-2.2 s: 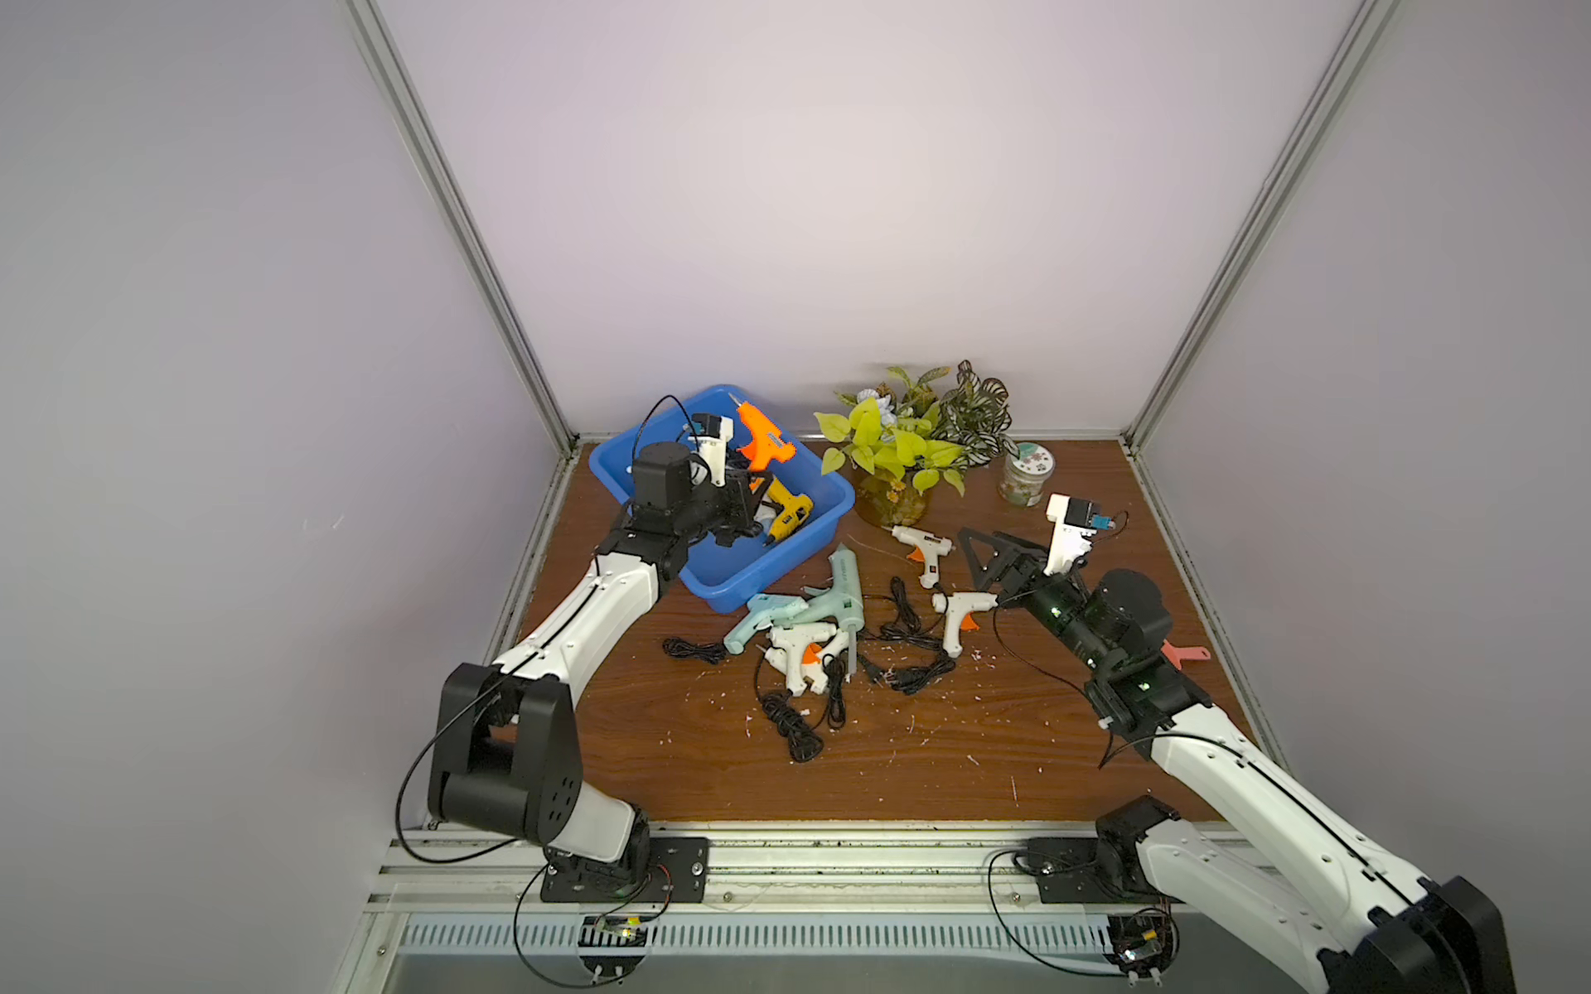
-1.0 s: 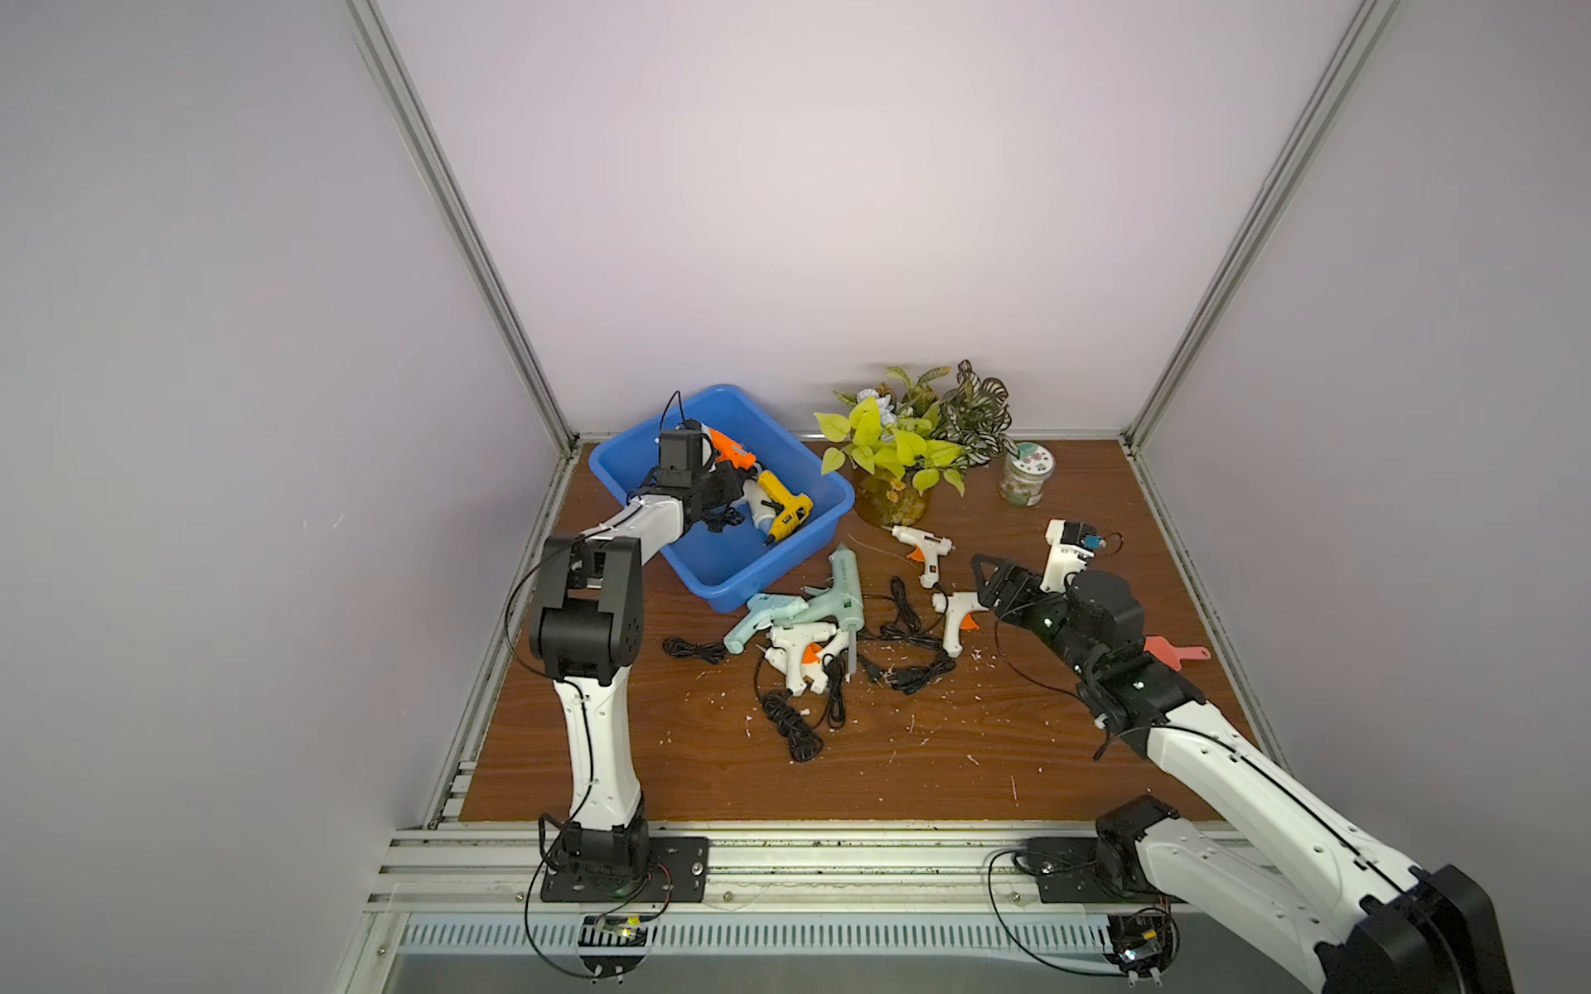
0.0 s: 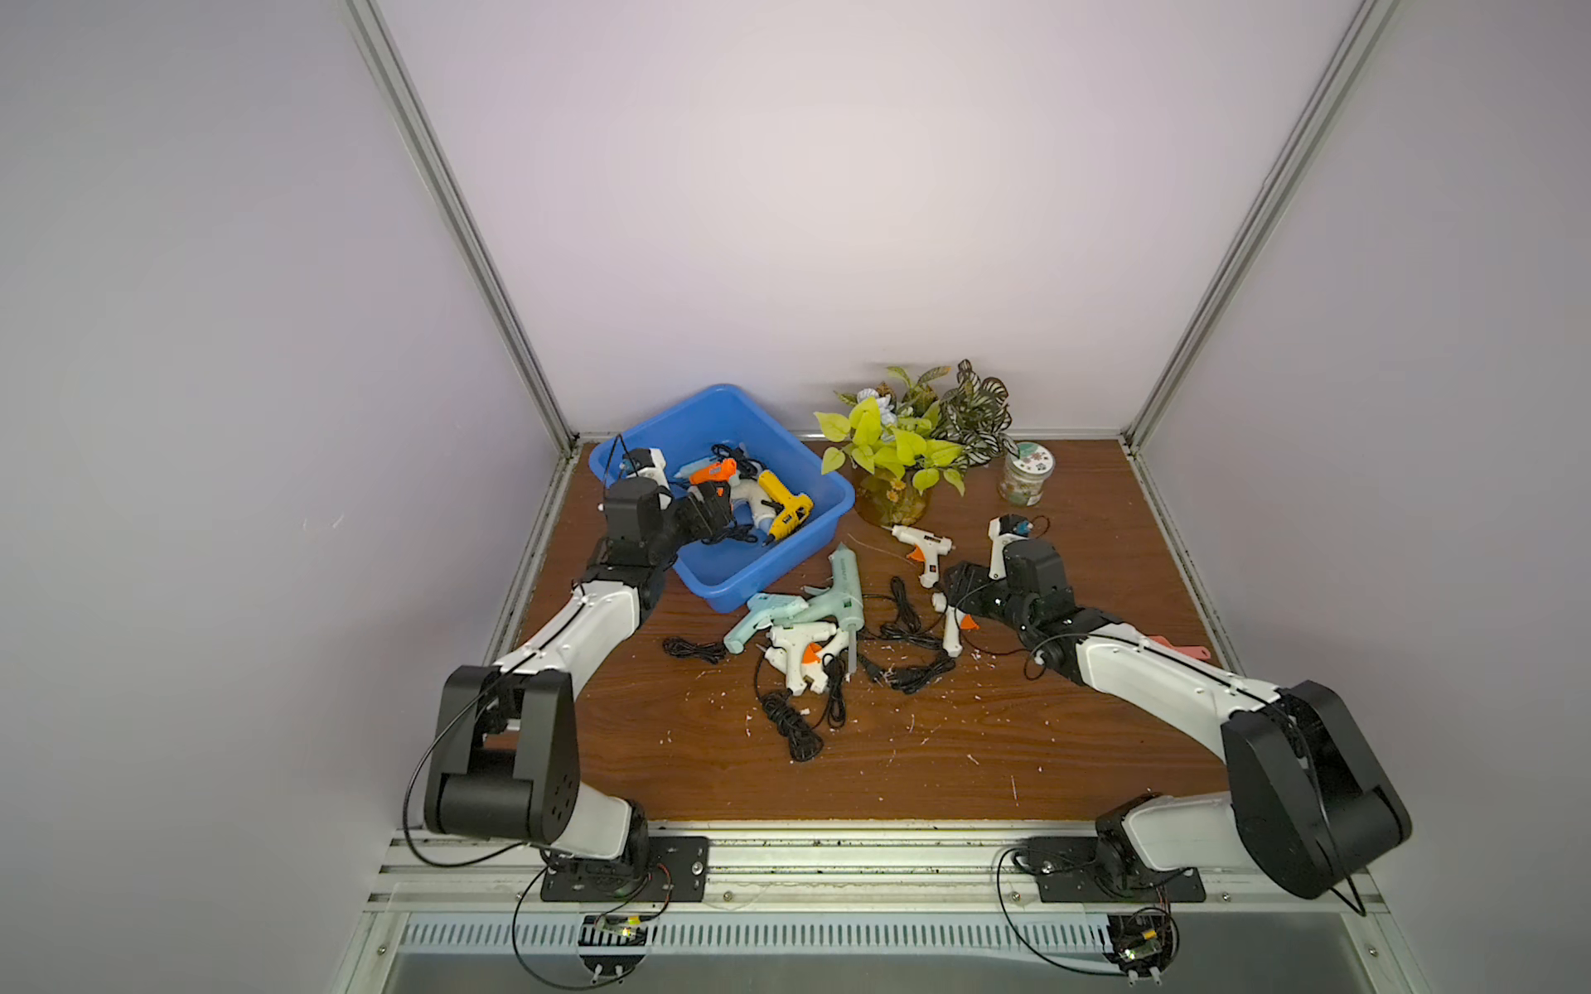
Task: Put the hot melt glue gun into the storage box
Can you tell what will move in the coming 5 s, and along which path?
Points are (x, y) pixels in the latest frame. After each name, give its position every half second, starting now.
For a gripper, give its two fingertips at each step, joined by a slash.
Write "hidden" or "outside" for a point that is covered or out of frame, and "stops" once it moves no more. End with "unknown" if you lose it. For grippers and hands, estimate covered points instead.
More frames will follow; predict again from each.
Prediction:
small white glue gun: (922, 549) (922, 549) (922, 547) (920, 546) (922, 536) (882, 549) (856, 546) (852, 536) (850, 531) (851, 528) (845, 517)
robot's left gripper: (679, 505)/(726, 485) (669, 512)/(717, 494) (669, 512)/(717, 495) (668, 512)/(717, 495) (667, 506)/(716, 489) (735, 496)/(776, 490) (800, 526)/(829, 528) (821, 530)/(837, 533) (826, 527)/(839, 530) (829, 528)/(836, 529) (827, 512)/(832, 513)
robot's right gripper: (943, 572)/(975, 579) (914, 560)/(947, 562) (915, 573)/(943, 574) (923, 574)/(938, 574) (926, 569)/(941, 569) (891, 585)/(905, 580) (871, 582)/(884, 574) (864, 577)/(877, 567) (861, 570)/(875, 560) (861, 569)/(875, 559) (854, 565)/(900, 539)

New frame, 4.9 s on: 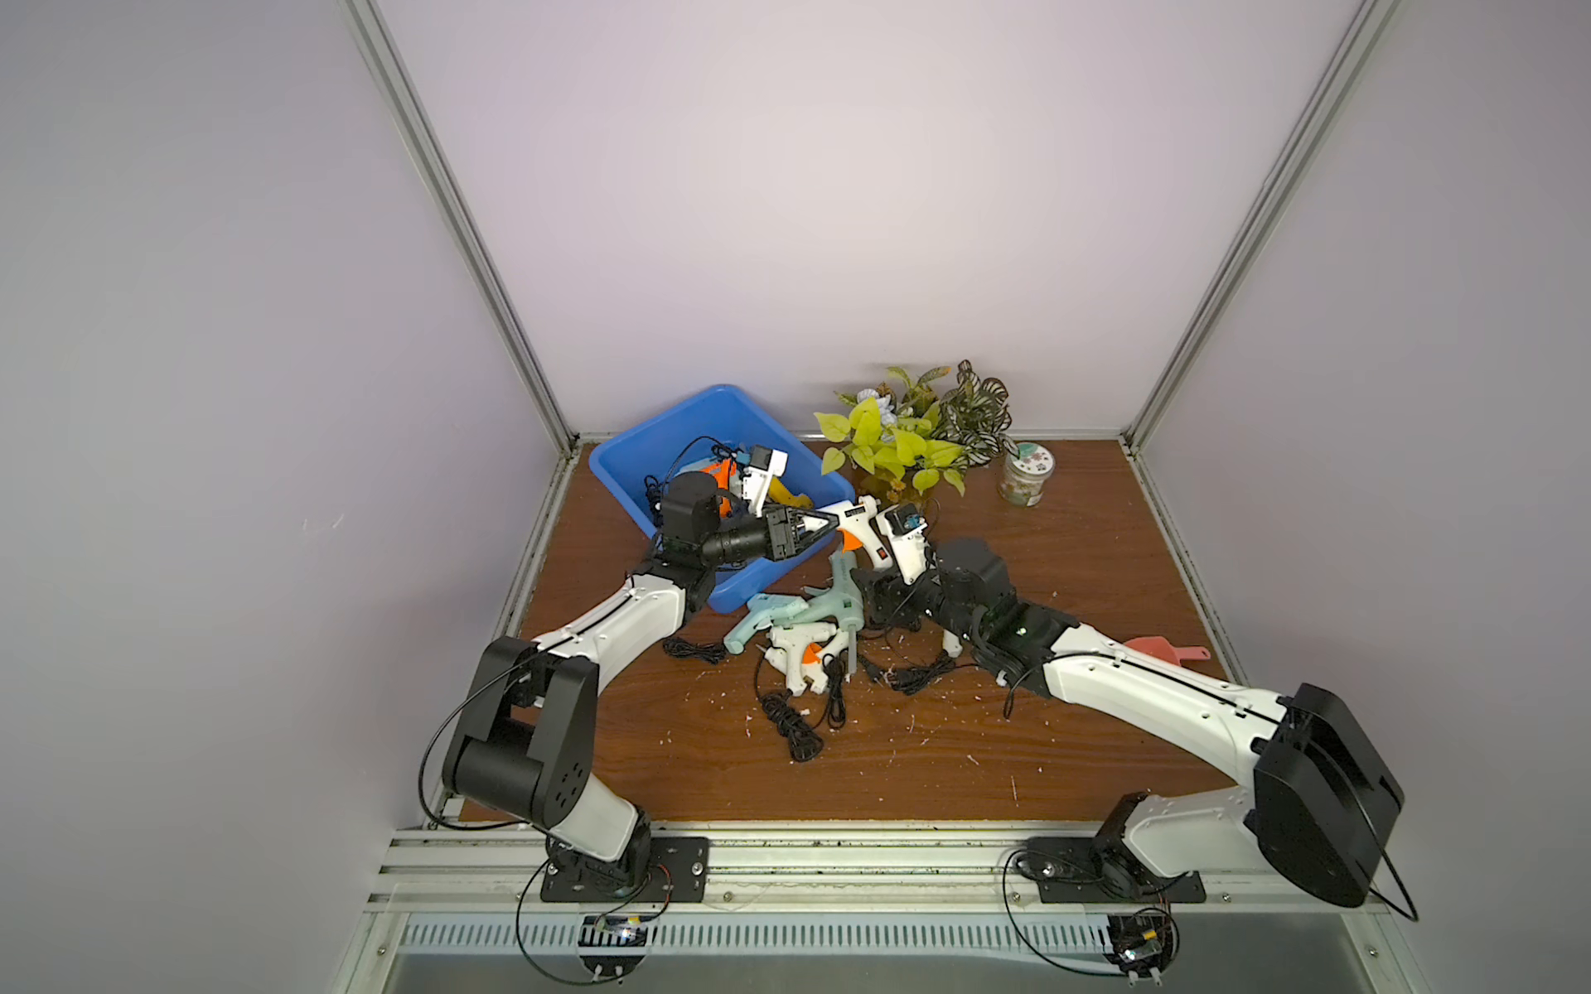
small white glue gun: (855, 524) (798, 470) (734, 395) (712, 388) (727, 439) (743, 489) (741, 500) stops
robot's left gripper: (831, 521)/(837, 521) (774, 455)/(780, 455) (692, 380)/(700, 380) (675, 354)/(683, 352) (705, 443)/(711, 438) (725, 485)/(733, 479) (698, 491)/(726, 476) (658, 478)/(704, 457) (648, 488)/(696, 467) stops
robot's right gripper: (852, 570)/(890, 546) (914, 541)/(976, 523) (952, 542)/(1017, 535) (943, 553)/(1007, 550) (959, 564)/(1021, 572) (957, 589)/(1005, 600) (945, 609)/(985, 617) (947, 615)/(979, 620) (946, 630)/(968, 633) stops

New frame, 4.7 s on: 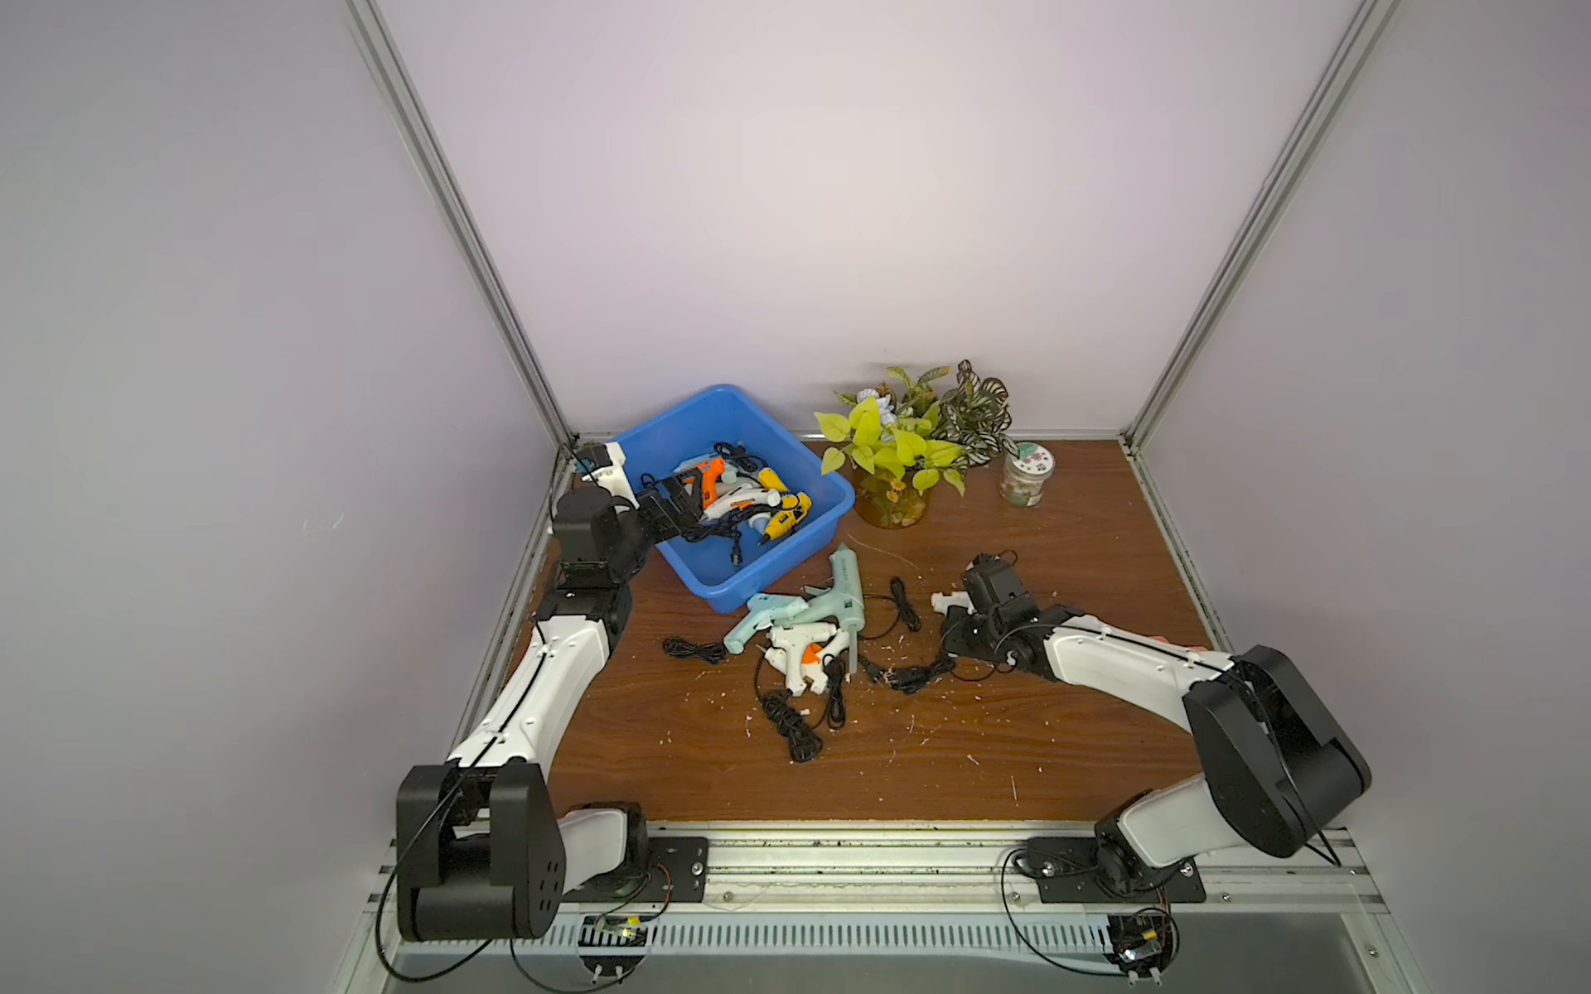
small white glue gun: (960, 616) (960, 616) (964, 611) (964, 555) (927, 544) (916, 537) (918, 534) (879, 511) (776, 452) (706, 420) (731, 467)
robot's left gripper: (652, 493)/(699, 473) (653, 492)/(699, 472) (654, 493)/(700, 473) (713, 488)/(758, 474) (856, 501)/(895, 513) (898, 530)/(923, 543) (911, 545)/(920, 550) (900, 542)/(909, 547) (776, 460)/(787, 462) (697, 427)/(710, 428) (721, 467)/(733, 468)
robot's right gripper: (940, 629)/(963, 634) (943, 640)/(964, 644) (948, 631)/(962, 633) (951, 577)/(964, 576) (911, 589)/(923, 583) (901, 582)/(913, 575) (902, 578)/(914, 571) (895, 576)/(934, 556) (911, 572)/(968, 551) (924, 565)/(984, 551) (935, 567)/(996, 558)

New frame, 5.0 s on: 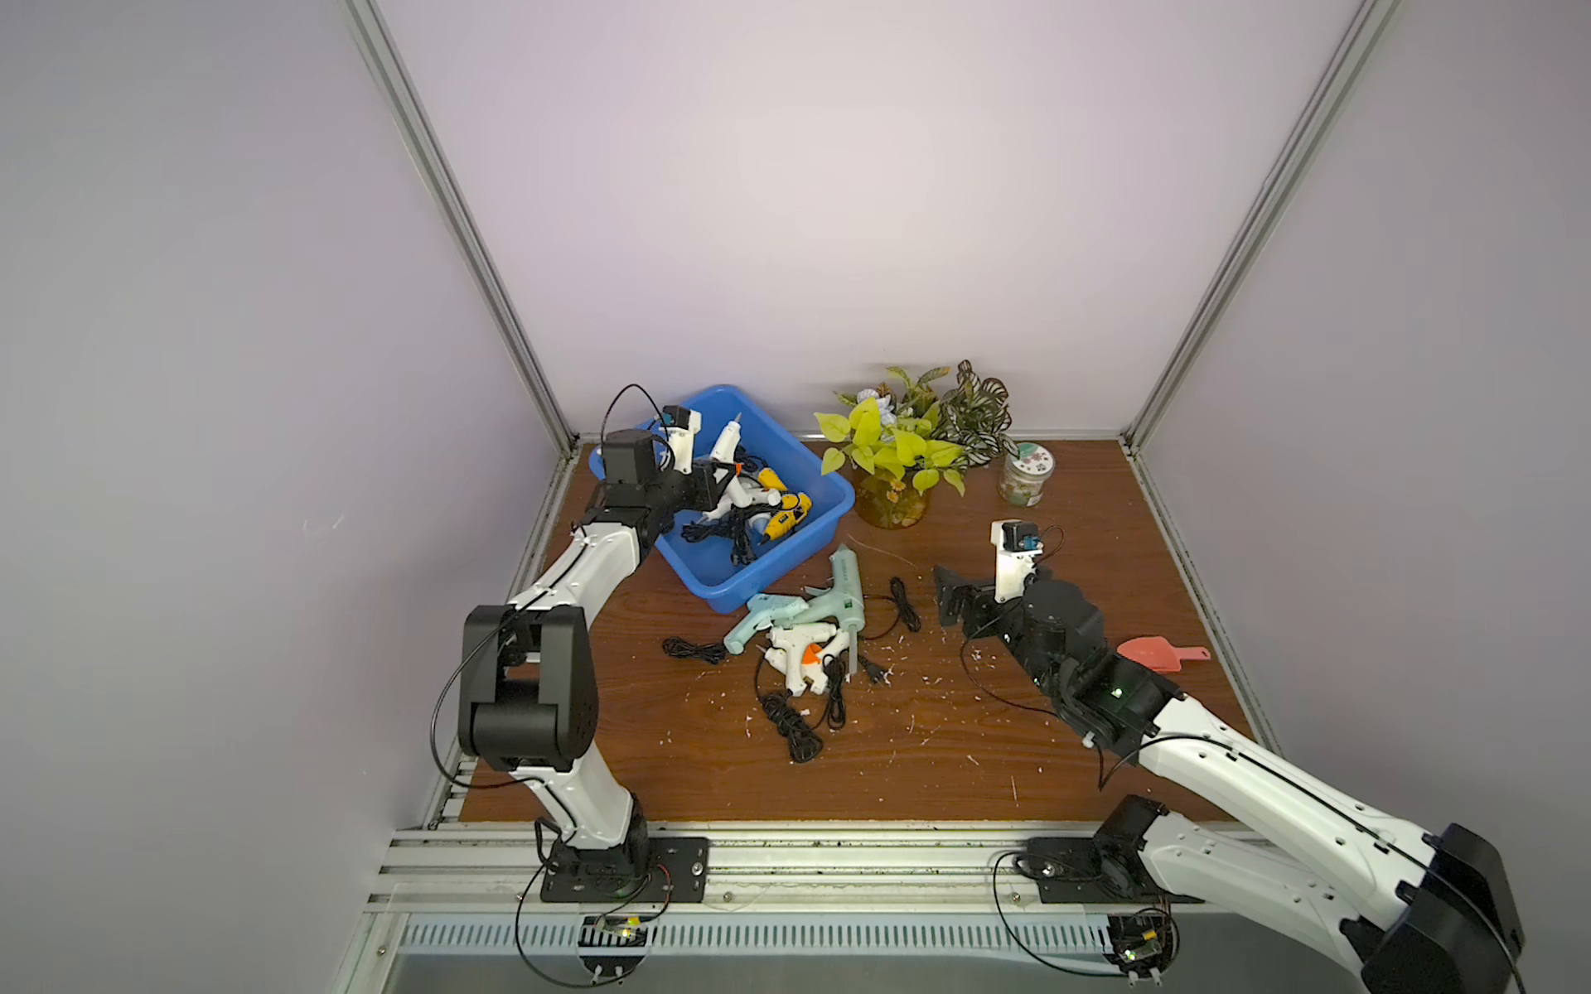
small white glue gun: (731, 467) (741, 492) (738, 507) stops
robot's left gripper: (721, 467)/(733, 467) (733, 501)/(744, 501) (700, 500)/(730, 498) (630, 487)/(689, 474) (613, 536)/(669, 514) (637, 600)/(682, 576) (689, 641)/(719, 625) (718, 639)/(736, 632) (730, 643)/(741, 638) (741, 642)/(753, 633) (744, 641)/(756, 626)
robot's right gripper: (934, 567)/(996, 558) (933, 570)/(994, 565) (919, 590)/(975, 586) (892, 596)/(934, 593) (830, 595)/(857, 592) (802, 594)/(824, 594) (791, 595)/(815, 597) (779, 606)/(801, 608) (773, 601)/(789, 604) (785, 609)/(798, 611) (793, 604)/(802, 604)

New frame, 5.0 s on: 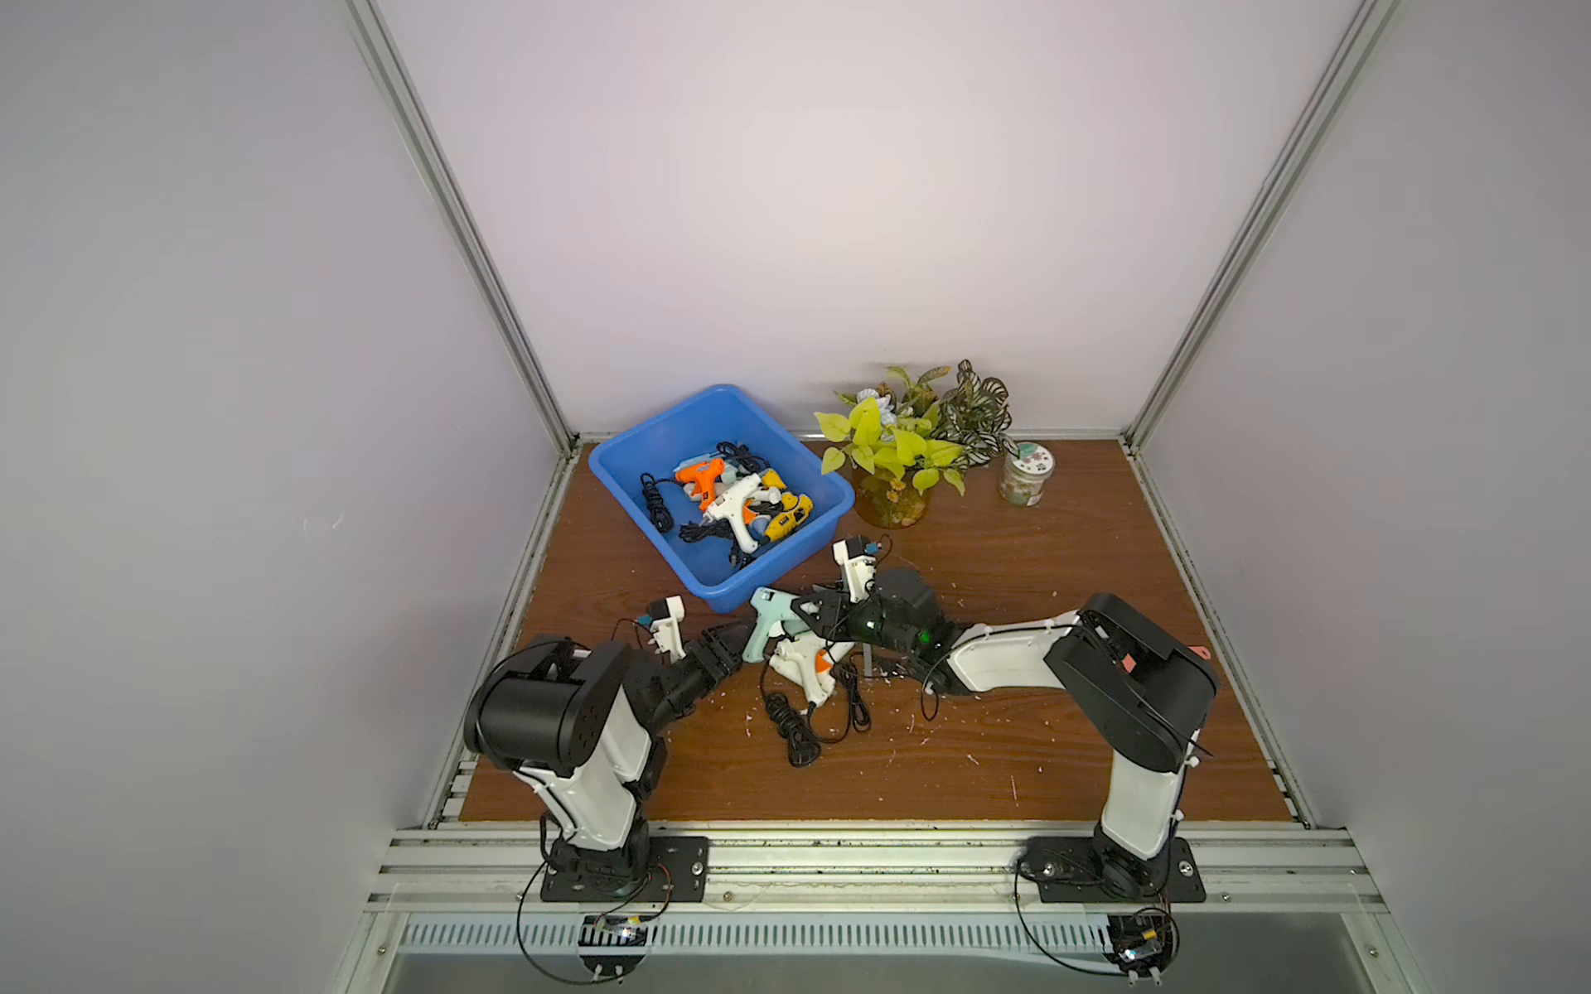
light blue glue gun: (773, 616) (776, 599) (791, 581) (795, 570) (790, 563) (779, 536) (727, 453) (704, 435) (694, 446) (694, 458) (678, 471)
robot's left gripper: (744, 639)/(756, 625) (715, 576)/(748, 572) (734, 580)/(768, 584) (769, 581)/(792, 595) (787, 588)/(794, 593) (774, 560)/(784, 563) (728, 478)/(741, 476) (710, 450)/(722, 445) (699, 463)/(709, 456) (685, 469)/(703, 455) (648, 448)/(690, 421)
robot's right gripper: (793, 603)/(802, 603) (799, 586)/(807, 585) (818, 567)/(824, 564) (829, 548)/(831, 546) (826, 550)/(826, 548) (832, 544)/(839, 538) (898, 534)/(939, 533) (911, 542)/(959, 544) (914, 545)/(963, 547) (914, 551)/(962, 553) (903, 569)/(945, 569)

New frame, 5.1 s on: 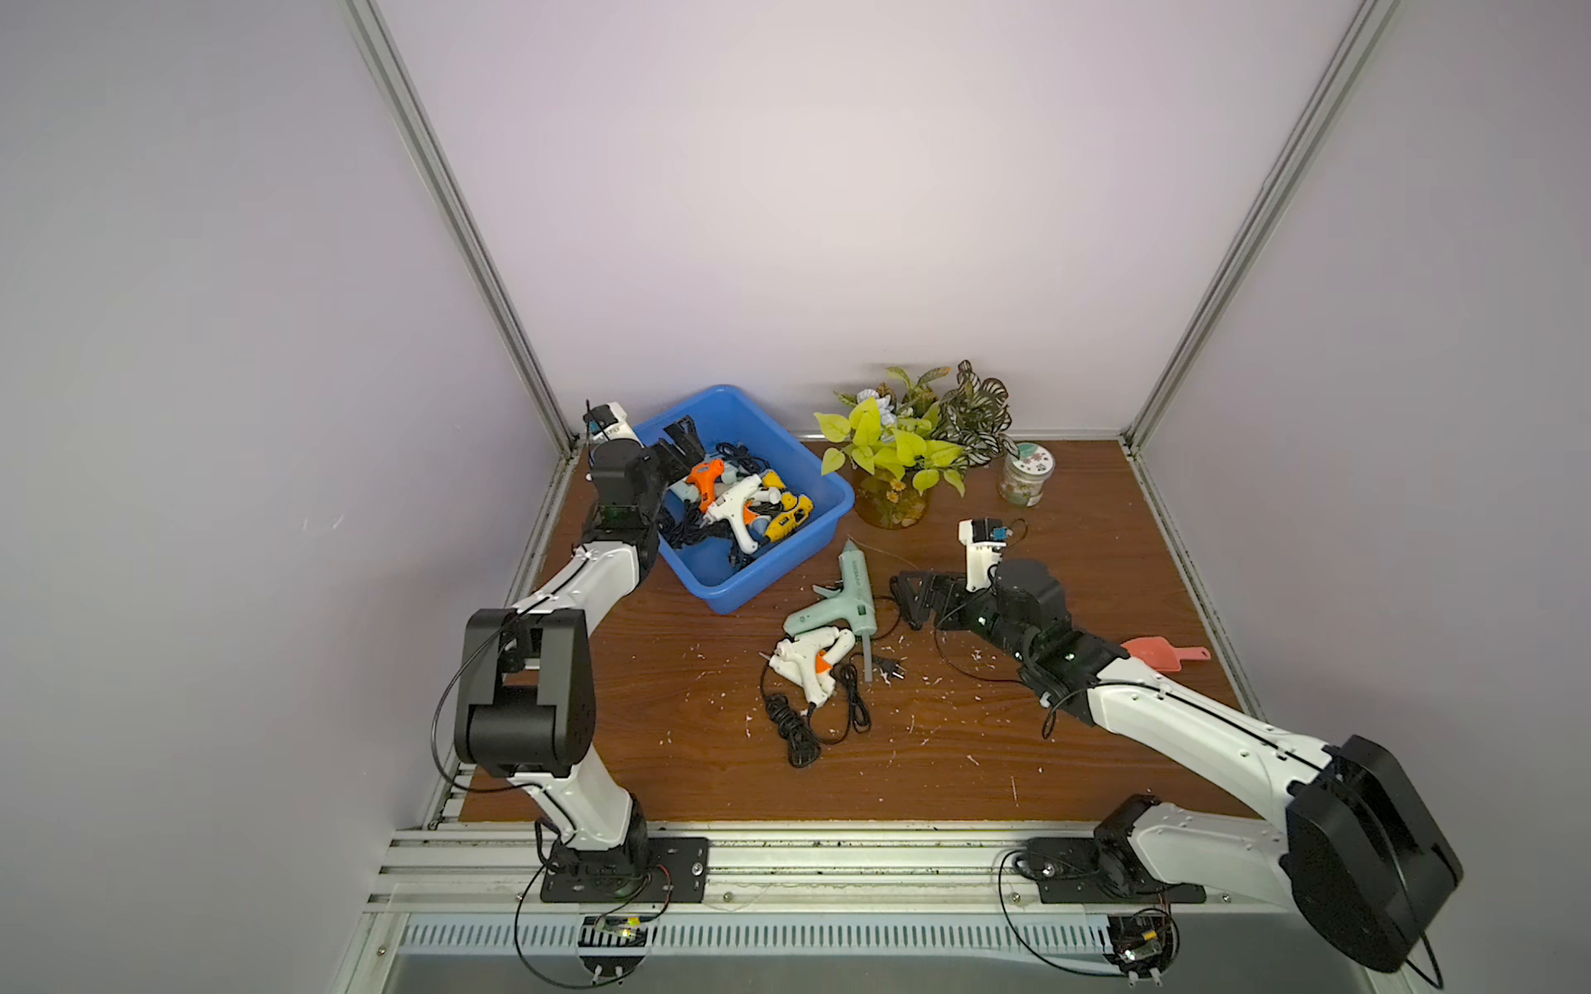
large white glue gun: (808, 656) (808, 656) (808, 656) (808, 656) (808, 655) (813, 646) (820, 626) (822, 566) (803, 471) (745, 404) (717, 373)
robot's left gripper: (644, 447)/(688, 419) (656, 525)/(701, 500) (710, 604)/(758, 587) (775, 676)/(812, 672) (798, 687)/(831, 687) (803, 686)/(822, 686) (799, 658)/(817, 657) (804, 608)/(821, 610) (788, 501)/(808, 504) (698, 403)/(716, 400) (709, 408)/(724, 404)
robot's right gripper: (900, 575)/(941, 575) (878, 610)/(914, 609) (859, 626)/(895, 620) (886, 610)/(933, 607) (902, 608)/(953, 606) (904, 606)/(956, 604) (910, 604)/(963, 603) (925, 592)/(981, 594) (950, 589)/(1006, 594) (948, 590)/(1004, 595) (934, 597)/(991, 600)

